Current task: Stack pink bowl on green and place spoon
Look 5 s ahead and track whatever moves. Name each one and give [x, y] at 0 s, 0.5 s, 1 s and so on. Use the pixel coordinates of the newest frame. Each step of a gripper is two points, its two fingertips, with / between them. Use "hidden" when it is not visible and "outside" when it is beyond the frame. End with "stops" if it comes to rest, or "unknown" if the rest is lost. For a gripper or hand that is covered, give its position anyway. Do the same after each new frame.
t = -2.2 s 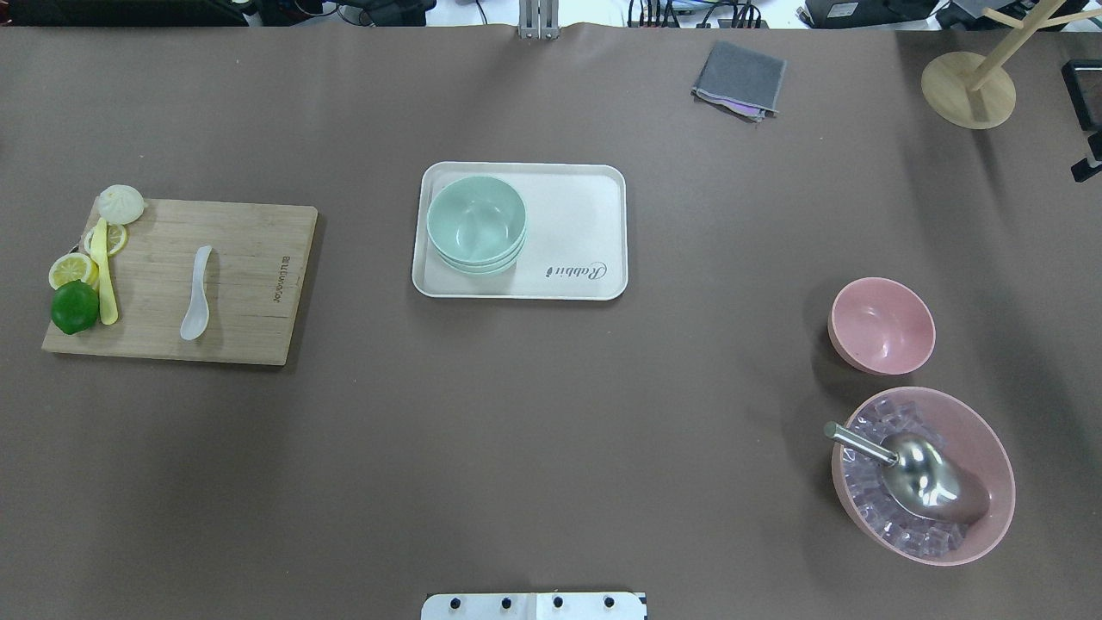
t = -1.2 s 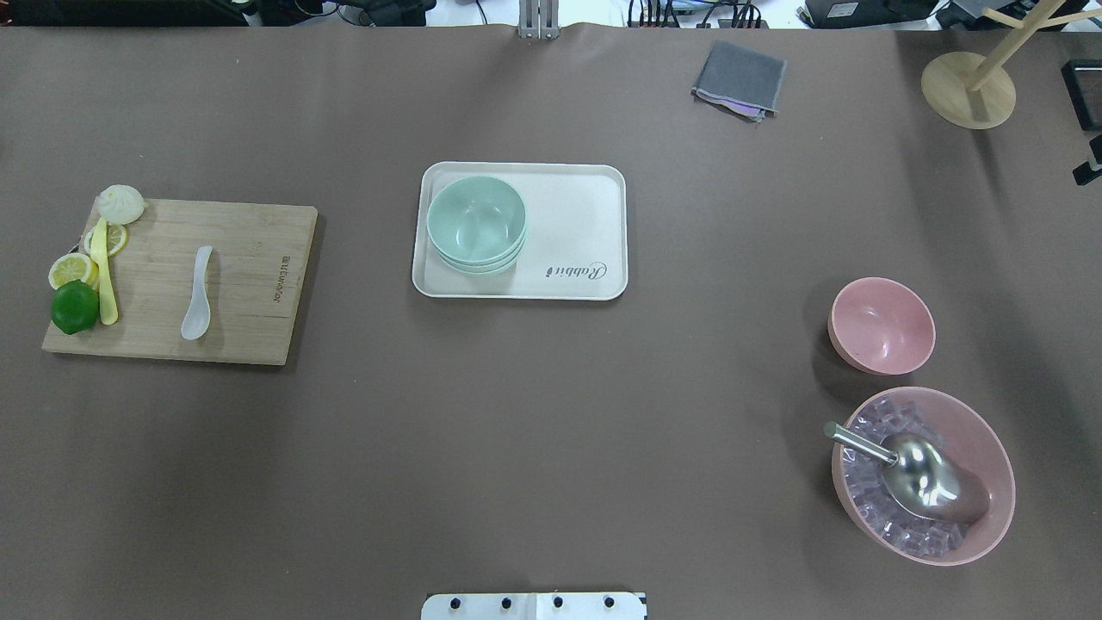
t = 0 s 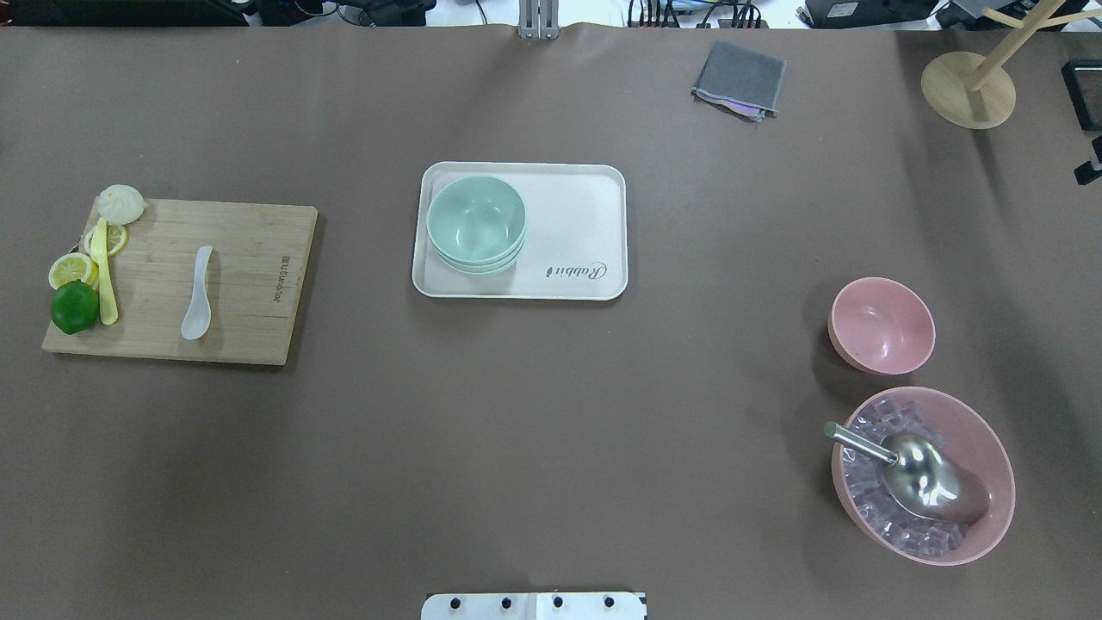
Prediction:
robot's right gripper: [1079, 184]/outside [1080, 187]/outside [1078, 184]/outside [1079, 186]/outside [1079, 186]/outside [1072, 178]/outside [961, 179]/[1018, 174] [890, 244]/[940, 239] [899, 306]/[948, 300] [895, 323]/[935, 317] [911, 323]/[917, 322]

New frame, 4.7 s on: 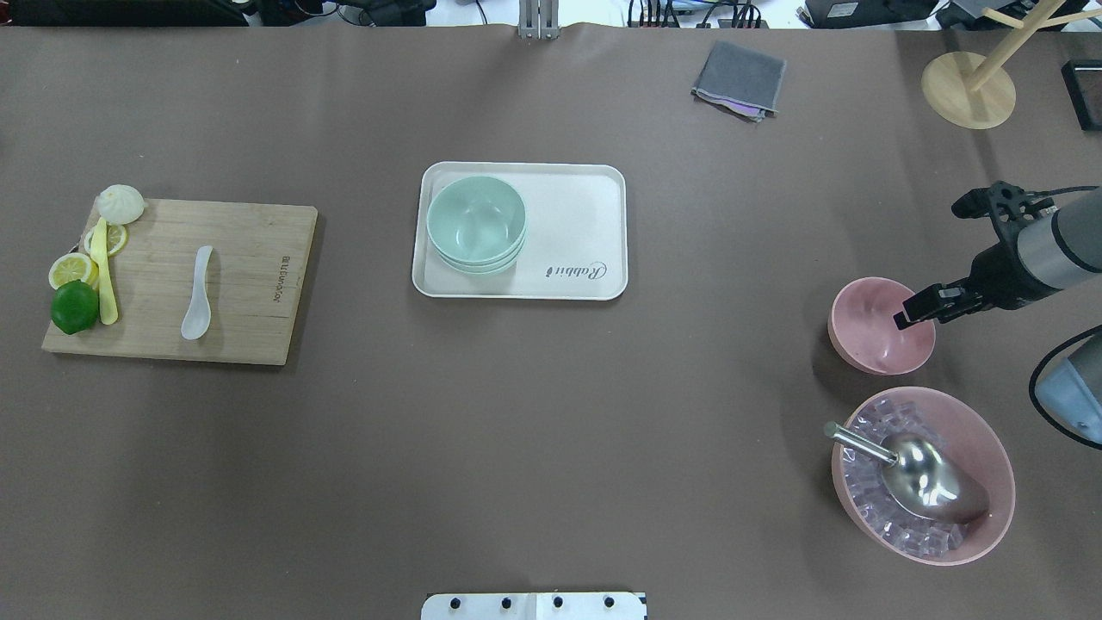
small pink bowl: [882, 325] [874, 315] [806, 224] [753, 166] [718, 140] [691, 135] [667, 133] [665, 133] [655, 132] [636, 130] [581, 127]
white soup spoon: [196, 298] [196, 298] [196, 298] [196, 298] [196, 298] [196, 298] [196, 298] [200, 298] [201, 291] [201, 278] [204, 264]
robot's left gripper: outside outside outside [35, 168]/[103, 161] [127, 225]/[194, 217] [161, 261]/[222, 254] [182, 276]/[231, 271] [193, 278]/[223, 275] [197, 280]/[208, 279] [205, 268]/[215, 267] [210, 239]/[221, 237]
robot's right gripper: [901, 325]/[927, 321] [907, 309]/[909, 309] [849, 238]/[851, 239] [792, 183]/[794, 184] [754, 162]/[757, 163] [715, 162]/[718, 164] [706, 161]/[709, 162] [706, 160]/[708, 162] [705, 159]/[707, 161] [687, 156]/[690, 157] [619, 148]/[622, 150]

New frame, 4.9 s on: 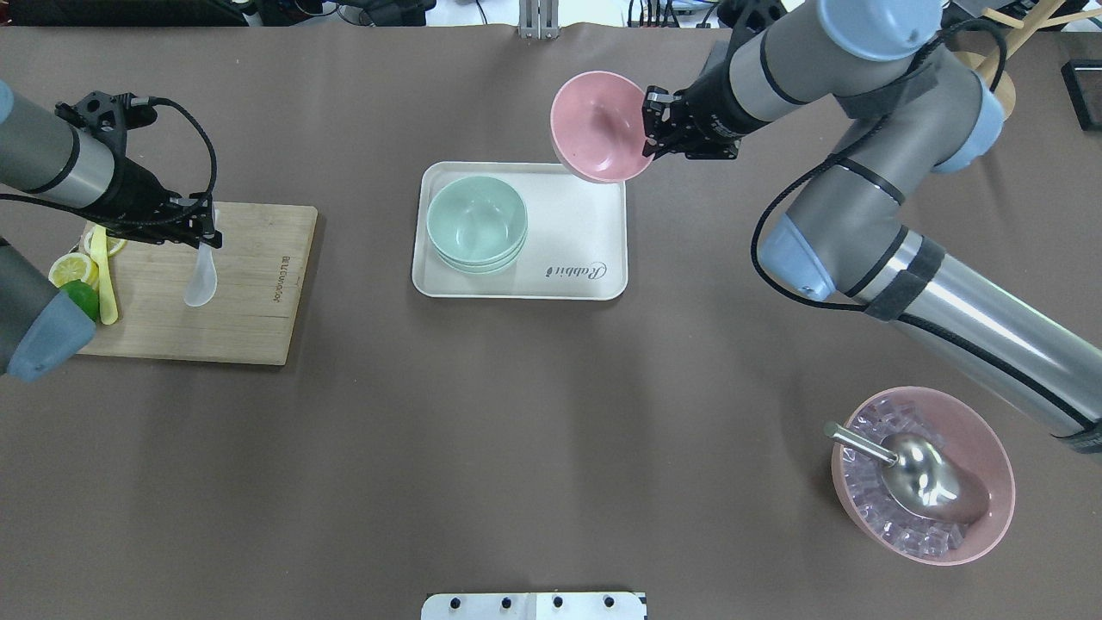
small pink bowl: [603, 126] [508, 132] [470, 163] [470, 175] [469, 187] [466, 195] [470, 204] [475, 217] stops
white soup spoon: [203, 265] [206, 259] [207, 258] [207, 258] [207, 258] [207, 258] [207, 258] [207, 258] [269, 213] [362, 151] [405, 155]
robot's left gripper: [209, 242]/[220, 240] [213, 237]/[223, 234] [212, 238]/[222, 236] [212, 238]/[222, 236] [211, 238]/[222, 236] [211, 238]/[222, 236] [211, 238]/[222, 236] [211, 238]/[222, 236] [253, 207]/[264, 204] [362, 128]/[372, 124] [424, 118]/[434, 114]
robot's right gripper: [636, 151]/[638, 152] [554, 152]/[557, 154] [518, 193]/[521, 194] [514, 209]/[517, 211] [514, 215]/[516, 216] [509, 222]/[512, 224] [512, 225]/[515, 226] [500, 214]/[529, 230] [503, 182]/[561, 216] [582, 196]/[640, 220] [615, 183]/[672, 207]

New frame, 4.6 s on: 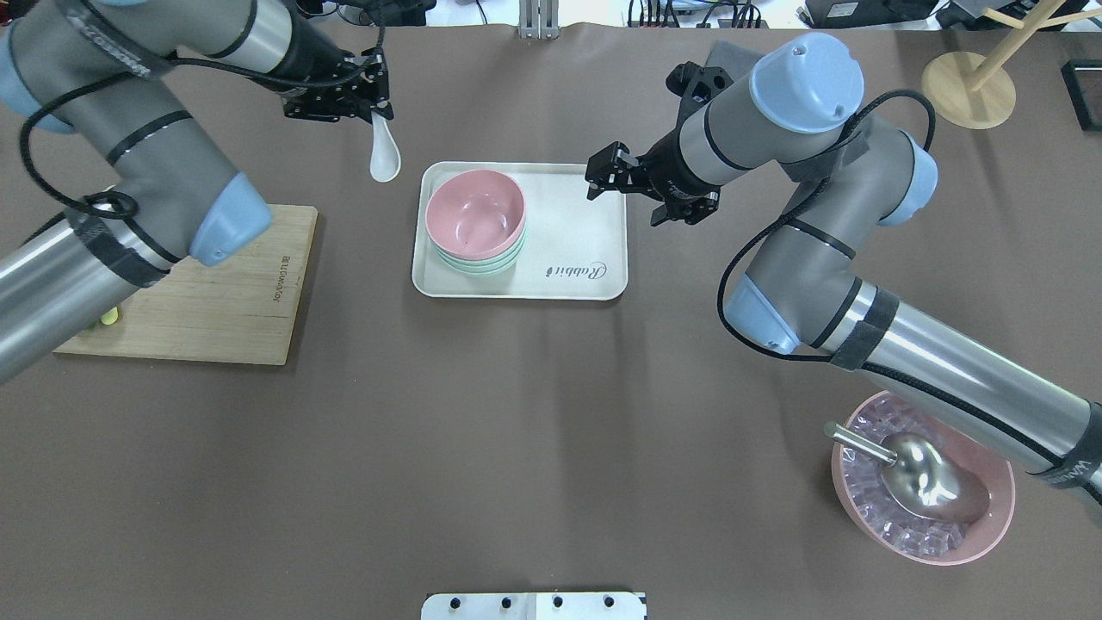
white soup spoon: [382, 138] [410, 160] [439, 182] [464, 202] stops
robot's left gripper: [381, 118]/[391, 114] [428, 121]/[438, 117] [448, 148]/[458, 144] [434, 154]/[476, 141] [362, 129]/[422, 113] [132, 68]/[201, 86] outside/[47, 118] outside/[25, 150] outside/[13, 167] outside outside
robot's right gripper: [594, 195]/[651, 219] [617, 181]/[674, 205] [621, 179]/[678, 204] [637, 174]/[694, 198] [735, 146]/[790, 168] [905, 138]/[964, 145] [1064, 167]/outside outside outside outside outside

